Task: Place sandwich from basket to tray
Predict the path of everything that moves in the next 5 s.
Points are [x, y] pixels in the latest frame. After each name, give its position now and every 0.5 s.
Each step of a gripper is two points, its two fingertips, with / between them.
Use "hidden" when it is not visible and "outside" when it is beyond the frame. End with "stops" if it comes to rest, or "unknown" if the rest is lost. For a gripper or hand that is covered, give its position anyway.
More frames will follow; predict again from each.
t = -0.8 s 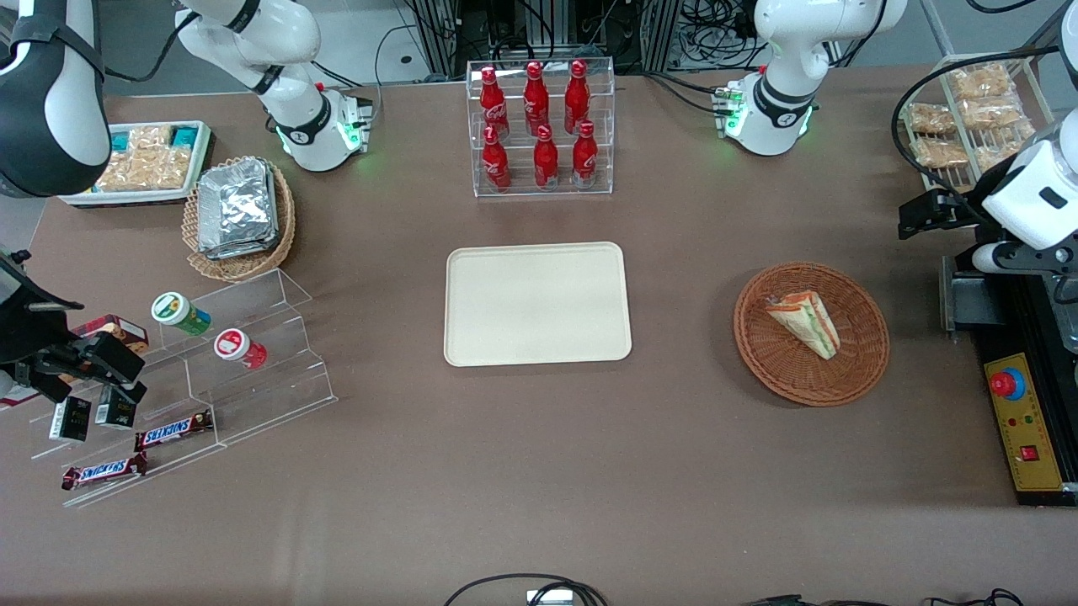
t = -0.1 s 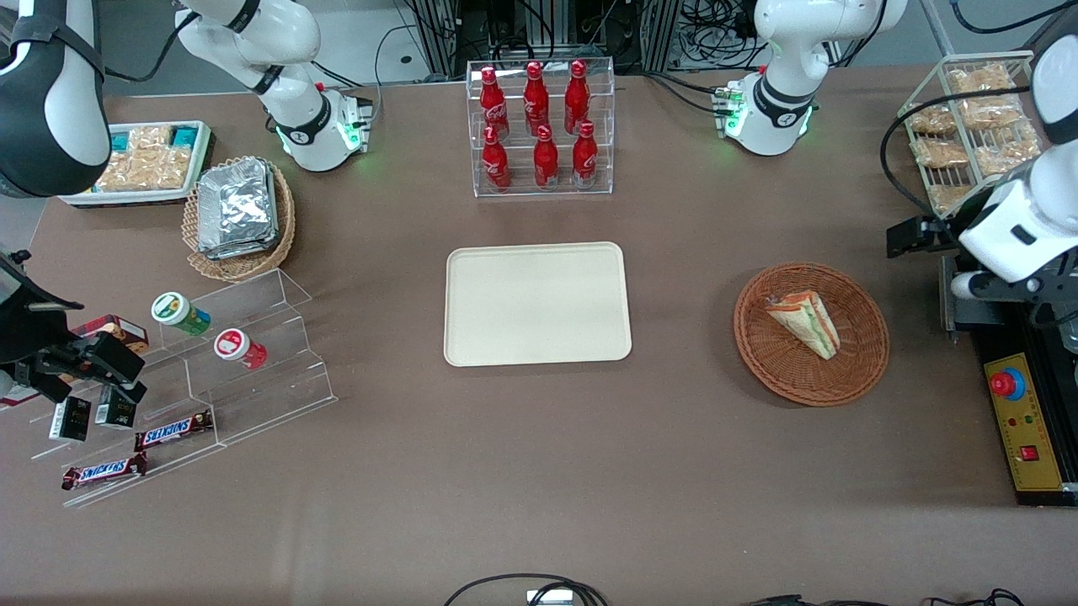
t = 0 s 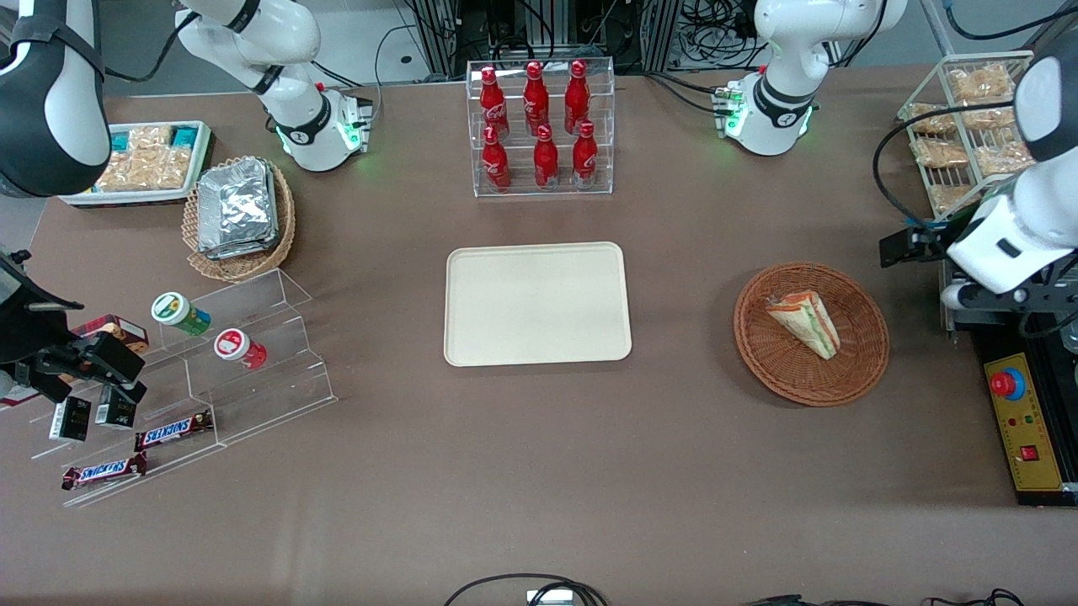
triangular sandwich: [807, 322] [807, 322] [807, 322] [807, 322] [807, 322] [807, 322] [807, 322] [826, 323] [834, 319] [747, 309] [666, 302]
gripper: [887, 260]/[953, 261] [854, 298]/[911, 289] [823, 319]/[869, 299] [807, 320]/[848, 299] [796, 323]/[833, 301] [789, 322]/[825, 301] [797, 318]/[812, 308] [821, 313]/[831, 308] [829, 307]/[837, 303] [736, 285]/[745, 284] [661, 276]/[669, 276]

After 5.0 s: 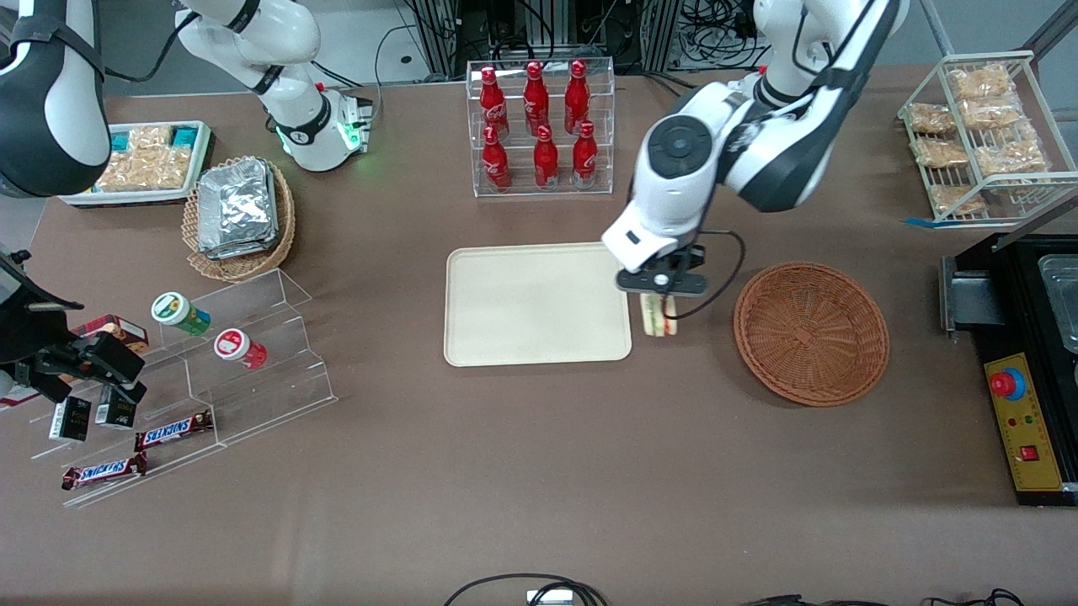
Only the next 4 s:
triangular sandwich: [659, 301] [611, 295] [602, 294] [594, 293] stops
gripper: [654, 275]/[662, 276] [606, 273]/[614, 274] [592, 277]/[598, 278] [584, 279]/[593, 281] [569, 284]/[601, 288] [597, 319]/[633, 318] [716, 359]/[755, 348] [826, 336]/[872, 327] [868, 309]/[934, 299]

